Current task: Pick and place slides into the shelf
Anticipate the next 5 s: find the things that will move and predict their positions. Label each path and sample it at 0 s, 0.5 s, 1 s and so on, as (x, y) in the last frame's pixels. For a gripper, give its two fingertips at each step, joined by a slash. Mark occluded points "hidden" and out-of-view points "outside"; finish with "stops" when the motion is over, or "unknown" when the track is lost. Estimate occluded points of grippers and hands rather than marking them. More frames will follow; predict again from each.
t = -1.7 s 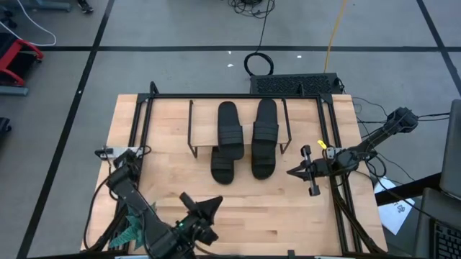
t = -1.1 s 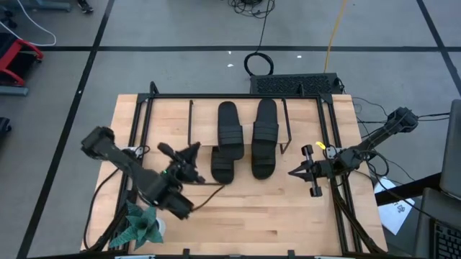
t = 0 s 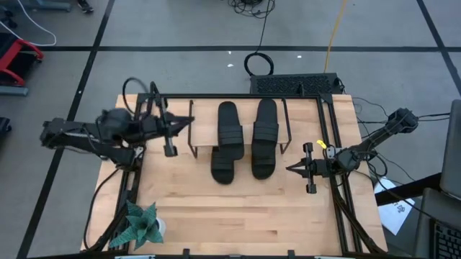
robot's left gripper: (197, 118)/(197, 118) (199, 129)/(199, 129) (185, 128)/(185, 128) (187, 133)/(187, 133) (186, 131)/(186, 131) (186, 130)/(186, 131) (185, 127)/(185, 127) (180, 121)/(180, 121) (188, 129)/(188, 130) (193, 131)/(193, 131) (193, 129)/(193, 129)
robot's right gripper: (286, 169)/(286, 169) (288, 154)/(288, 154) (286, 148)/(286, 148) (285, 143)/(285, 143) (284, 149)/(284, 149) (286, 137)/(286, 137) (293, 133)/(293, 133) (293, 134)/(293, 134) (292, 136)/(292, 136) (290, 136)/(290, 136) (288, 142)/(288, 142)

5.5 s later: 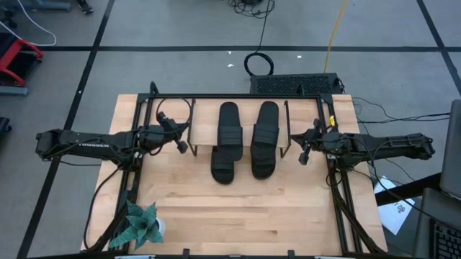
robot's left gripper: (190, 124)/(190, 124) (182, 113)/(182, 113) (193, 130)/(193, 130) (178, 138)/(178, 138) (179, 151)/(179, 151) (176, 153)/(176, 153) (179, 153)/(179, 153) stops
robot's right gripper: (289, 137)/(289, 137) (295, 128)/(295, 128) (294, 142)/(294, 142) (299, 138)/(299, 138) (294, 150)/(294, 150) (296, 153)/(296, 153) (293, 155)/(293, 155) stops

